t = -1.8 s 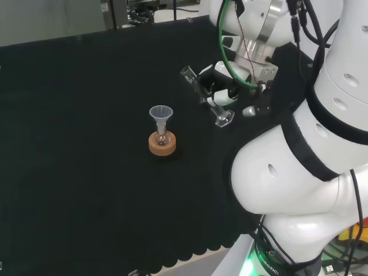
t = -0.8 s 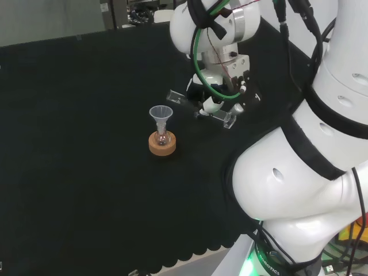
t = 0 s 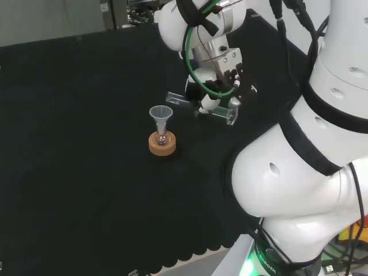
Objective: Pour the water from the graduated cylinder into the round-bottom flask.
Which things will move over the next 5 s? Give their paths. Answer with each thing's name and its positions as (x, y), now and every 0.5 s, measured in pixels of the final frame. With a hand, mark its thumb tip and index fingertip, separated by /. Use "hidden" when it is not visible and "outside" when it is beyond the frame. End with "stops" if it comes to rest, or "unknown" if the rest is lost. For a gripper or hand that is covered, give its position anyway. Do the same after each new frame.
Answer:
five-fingered robot hand: (202, 111)/(195, 113) (209, 112)/(202, 114) (201, 112)/(195, 115) (204, 103)/(198, 106) (203, 106)/(197, 109) (199, 112)/(193, 115) (199, 114)/(193, 117) (198, 112)/(193, 115) (196, 112)/(191, 115) (197, 111)/(192, 114) (198, 110)/(194, 114)

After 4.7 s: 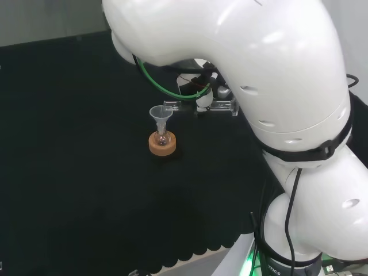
five-fingered robot hand: (200, 110)/(195, 114) (197, 110)/(193, 114) (196, 109)/(192, 113) (197, 108)/(193, 113) (198, 108)/(193, 112) (201, 106)/(197, 111) (201, 106)/(197, 111) (201, 106)/(197, 111) (199, 105)/(196, 110) (197, 104)/(194, 109) (195, 103)/(192, 108)

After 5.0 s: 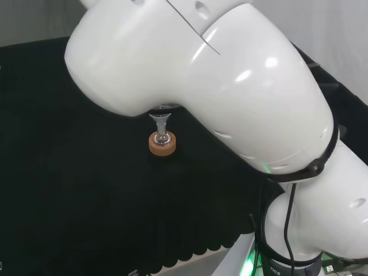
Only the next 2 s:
clear graduated cylinder: (194, 101) hidden hidden hidden (202, 85)
five-fingered robot hand: (195, 103)/(192, 108) (195, 102)/(192, 107) (195, 101)/(192, 107) (199, 95)/(195, 100) (204, 90)/(198, 93)

